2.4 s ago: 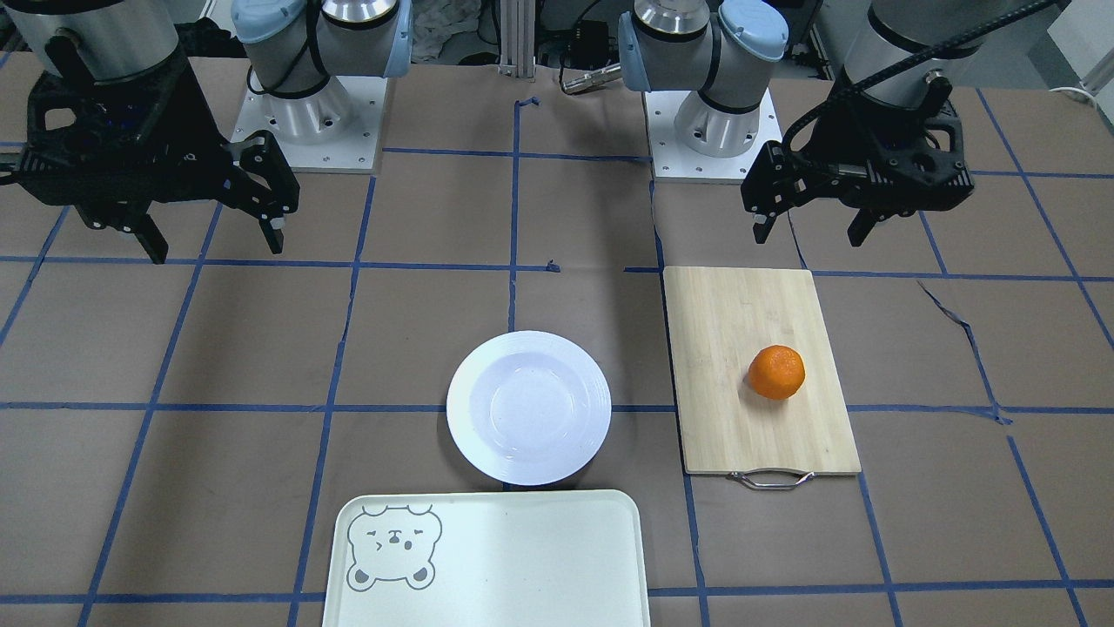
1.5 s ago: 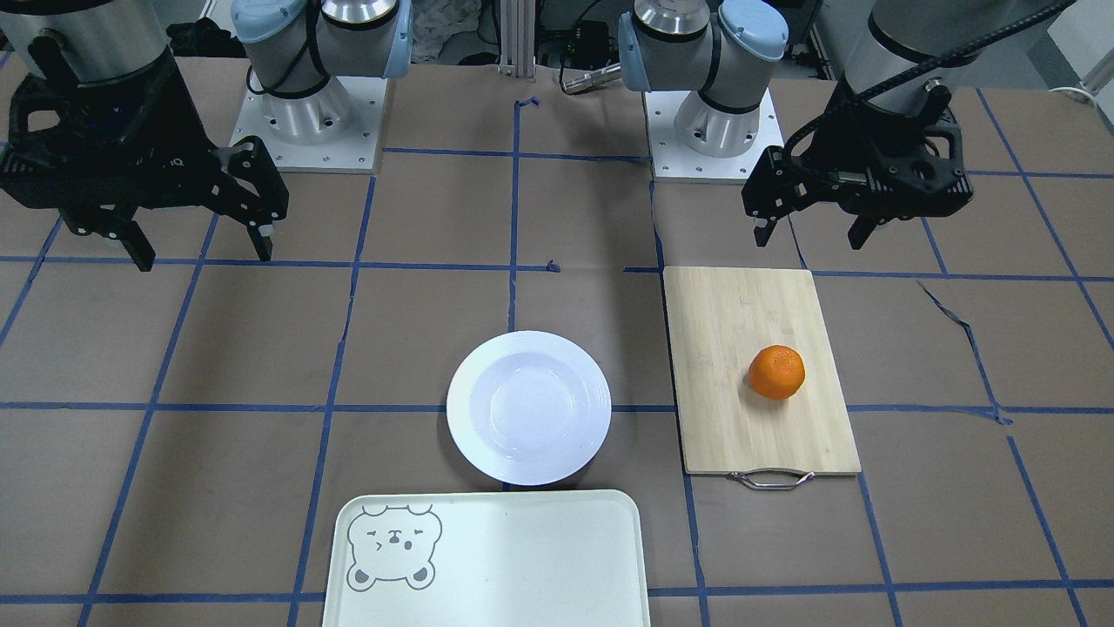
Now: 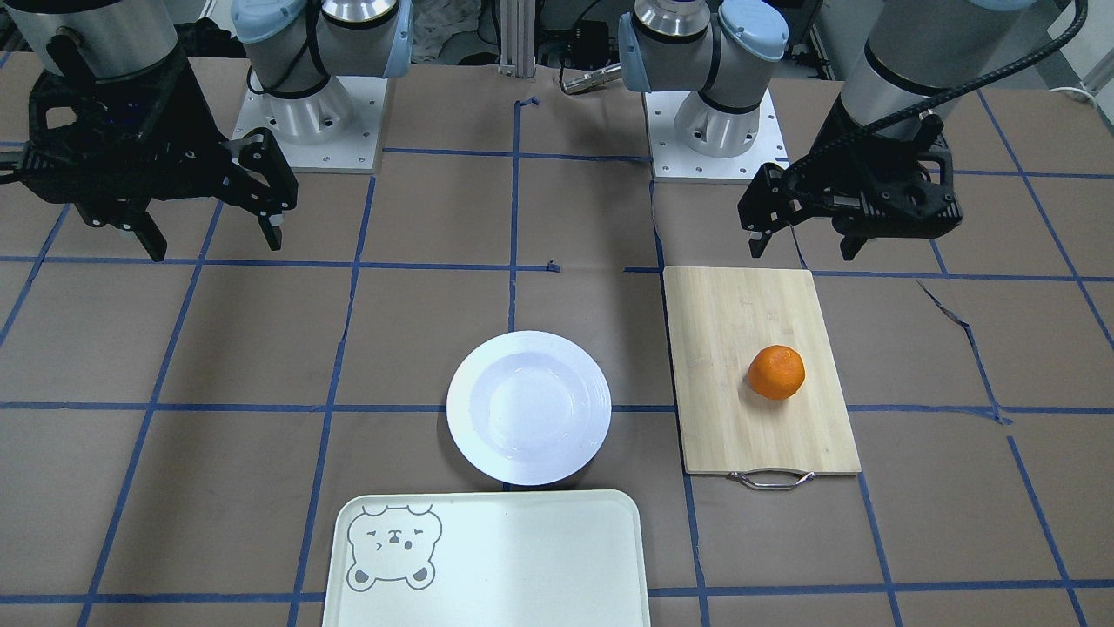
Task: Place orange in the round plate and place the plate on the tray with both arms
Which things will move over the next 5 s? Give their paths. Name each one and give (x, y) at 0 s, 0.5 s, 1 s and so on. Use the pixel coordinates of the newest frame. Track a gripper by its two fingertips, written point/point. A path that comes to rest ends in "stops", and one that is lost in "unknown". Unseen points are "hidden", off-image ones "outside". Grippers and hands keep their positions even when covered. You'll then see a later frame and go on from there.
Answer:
orange: (776, 371) (776, 371) (776, 371) (776, 371) (776, 371) (776, 371) (767, 383) (755, 399) (727, 412) (653, 415) (578, 417)
robot's left gripper: (840, 254)/(758, 253) (839, 268)/(759, 268) (846, 330)/(776, 336) (845, 352)/(780, 358) (820, 367)/(761, 369) (804, 370)/(747, 371) (791, 373)/(747, 374) (802, 383)/(756, 385) (735, 411)/(687, 422) (599, 412)/(551, 425) (560, 406)/(509, 419)
robot's right gripper: (275, 246)/(169, 255) (274, 246)/(168, 256) (294, 233)/(191, 243) stops

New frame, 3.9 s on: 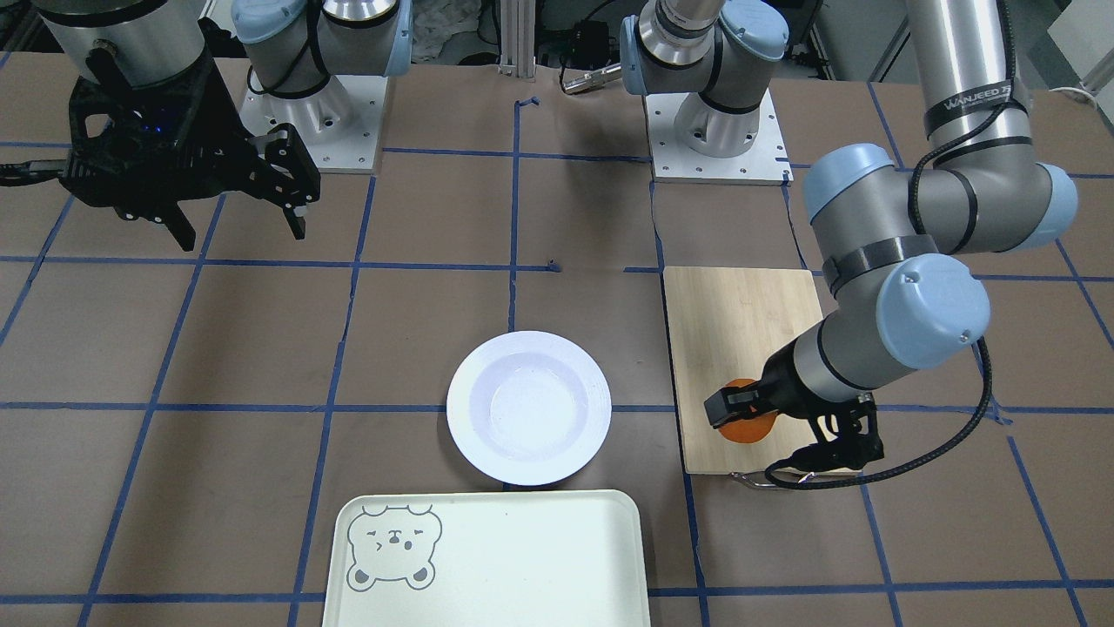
orange: (745, 411) (670, 414) (595, 417) (521, 420) (522, 418) (528, 416) (533, 415) (535, 415) (538, 416) (540, 421) (547, 457)
white round plate: (529, 408) (529, 408) (529, 408) (529, 408) (529, 408) (529, 408) (530, 408) (532, 408) (534, 408) (536, 412) (538, 444)
robot's left gripper: (763, 407)/(715, 416) (623, 413)/(575, 426) (561, 409)/(514, 421) (580, 399)/(516, 414) (691, 400)/(621, 414) (803, 368)/(731, 384) (866, 312)/(792, 331) (882, 302)/(810, 323) stops
robot's right gripper: (299, 234)/(198, 245) (299, 234)/(198, 244) (298, 233)/(198, 243) (305, 236)/(207, 248) (369, 319)/(283, 337) (458, 432)/(387, 444) (487, 424)/(429, 433) (499, 404)/(446, 411) (505, 398)/(455, 403) (499, 402)/(476, 403) (492, 414)/(487, 413)

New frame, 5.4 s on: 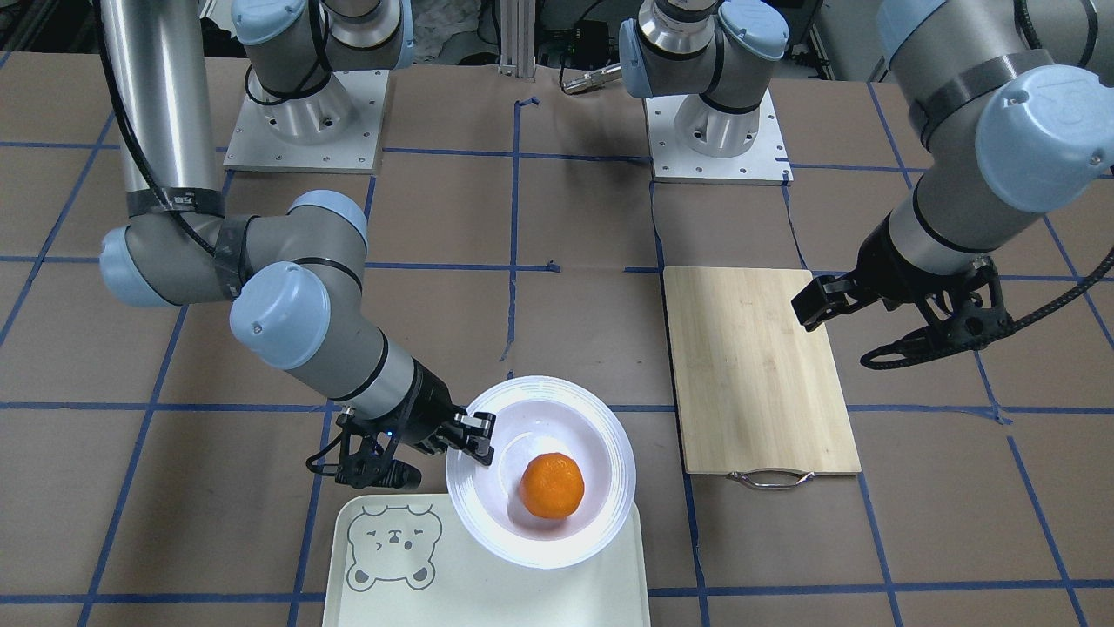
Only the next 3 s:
orange: (552, 486) (542, 535) (533, 585) (528, 597) stops
white round plate: (540, 470) (525, 513) (510, 555) (503, 567) stops
robot's left gripper: (882, 302)/(809, 321) (882, 302)/(809, 321) (882, 301)/(810, 321) (883, 298)/(810, 318) (878, 291)/(804, 310) (881, 280)/(806, 299) (883, 278)/(807, 297)
robot's right gripper: (491, 458)/(486, 457) (479, 570)/(475, 569) (456, 566)/(451, 564) (444, 575)/(410, 565) (374, 539)/(294, 533) (324, 332)/(222, 340) (325, 242)/(228, 255)

